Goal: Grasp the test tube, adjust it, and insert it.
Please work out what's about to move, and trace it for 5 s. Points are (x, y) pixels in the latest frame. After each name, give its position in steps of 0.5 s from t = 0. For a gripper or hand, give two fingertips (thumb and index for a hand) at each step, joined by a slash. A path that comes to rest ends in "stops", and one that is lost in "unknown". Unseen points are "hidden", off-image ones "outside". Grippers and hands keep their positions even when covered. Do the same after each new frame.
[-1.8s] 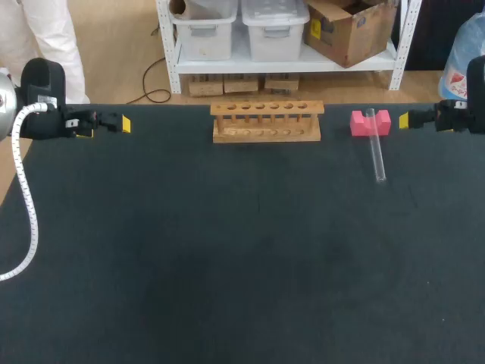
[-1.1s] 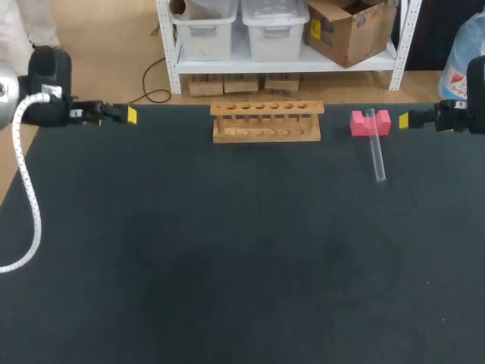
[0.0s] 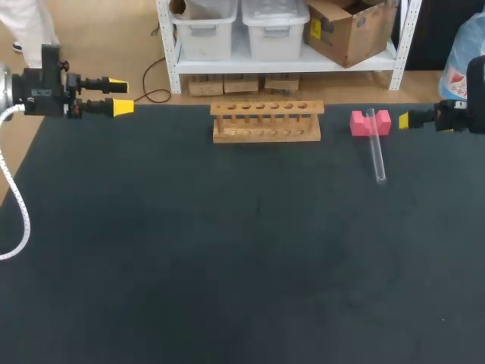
robot's left gripper: (128, 88)/(132, 105) (144, 88)/(148, 107) (150, 85)/(155, 103) stops
robot's right gripper: (403, 124)/(438, 126) (403, 124)/(438, 126) (403, 124)/(438, 126) (403, 124)/(438, 126) (395, 121)/(433, 118) (388, 126)/(428, 122) (382, 129)/(423, 121) (369, 130)/(411, 122) (363, 136)/(405, 129) (357, 141)/(398, 135) (365, 147)/(387, 144)

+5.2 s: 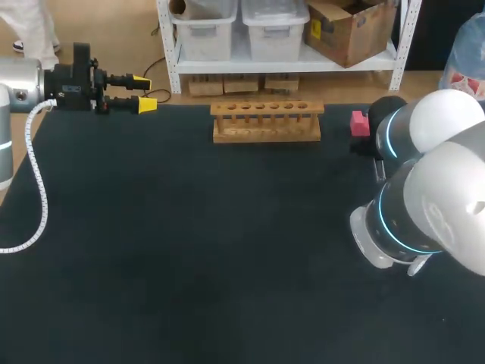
clear test tube: (376, 146) (377, 144) (378, 143) (377, 134) (356, 116) (323, 105) (306, 105) (298, 109) (298, 113) (298, 117) (298, 118)
robot's right gripper: (366, 149)/(385, 146) (371, 149)/(383, 148) (374, 149)/(383, 148) (374, 137)/(384, 137) (354, 119)/(364, 118) (321, 110)/(331, 109) (303, 109)/(313, 108) (296, 115)/(305, 115) (294, 120)/(303, 120) stops

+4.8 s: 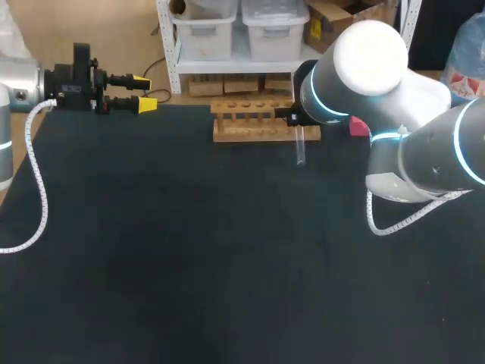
clear test tube: (298, 119) (297, 116) (308, 109) (319, 102) (325, 100) (332, 99) (334, 99) (335, 100) (335, 101) stops
hand on the left: outside outside outside outside outside (129, 33)/(132, 50) (205, 24)/(207, 46) (304, 45)/(309, 50) (334, 66)/(340, 66) (305, 55)/(306, 69) (133, 36)/(130, 50)
hand on the right: outside outside outside outside outside (176, 20)/(184, 23) (214, 27)/(221, 30) outside outside (229, 19)/(238, 22) (212, 41)/(221, 42)
robot's right gripper: (295, 123)/(304, 123) (295, 121)/(304, 120) (297, 116)/(306, 115) (315, 107)/(325, 106) (326, 106)/(336, 105) (331, 107)/(341, 105) stops

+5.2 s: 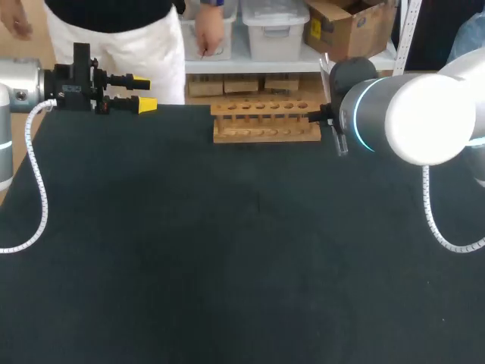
clear test tube: (333, 105) (309, 117) (299, 121) (298, 116) (297, 117) (293, 119) (293, 116) (296, 120) (294, 120) (298, 99) (320, 67)
robot's right gripper: (329, 110)/(339, 108) (306, 121)/(315, 119) (297, 126)/(306, 124) (295, 121)/(305, 119) (294, 122)/(303, 120) (291, 125)/(300, 123) (291, 121)/(300, 119) (293, 126)/(302, 124) (291, 126)/(300, 124) (295, 104)/(304, 103) (315, 76)/(326, 75)

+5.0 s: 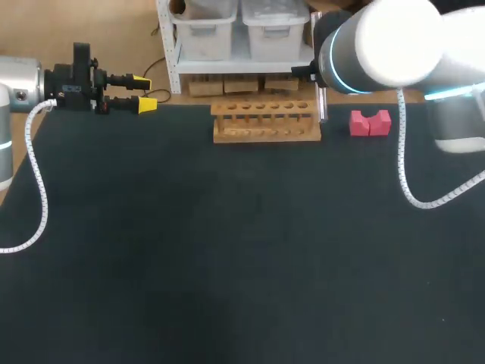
clear test tube: (320, 67) (319, 55) (315, 45) (300, 42) (298, 47) (297, 51) (295, 55) (296, 58) stops
robot's right gripper: (315, 76)/(326, 75) (316, 64)/(326, 62) (312, 52)/(322, 51) (296, 49)/(306, 48) (292, 53)/(301, 53) (291, 59)/(301, 58) (291, 61)/(300, 60) (289, 61)/(299, 62) (293, 62)/(303, 62) (293, 58)/(303, 58) (290, 61)/(300, 60)

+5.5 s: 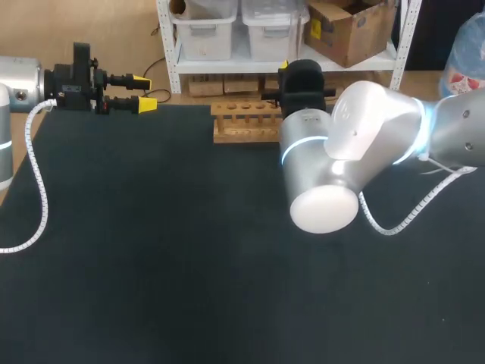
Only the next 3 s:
clear test tube: (293, 61) (292, 65) (291, 70) (290, 78) (289, 86) (289, 89) (289, 91)
robot's right gripper: (288, 64)/(298, 63) (286, 67)/(296, 66) (286, 72)/(295, 72) (285, 82)/(295, 82) (285, 91)/(294, 91) (284, 94)/(293, 94) (280, 94)/(296, 93)

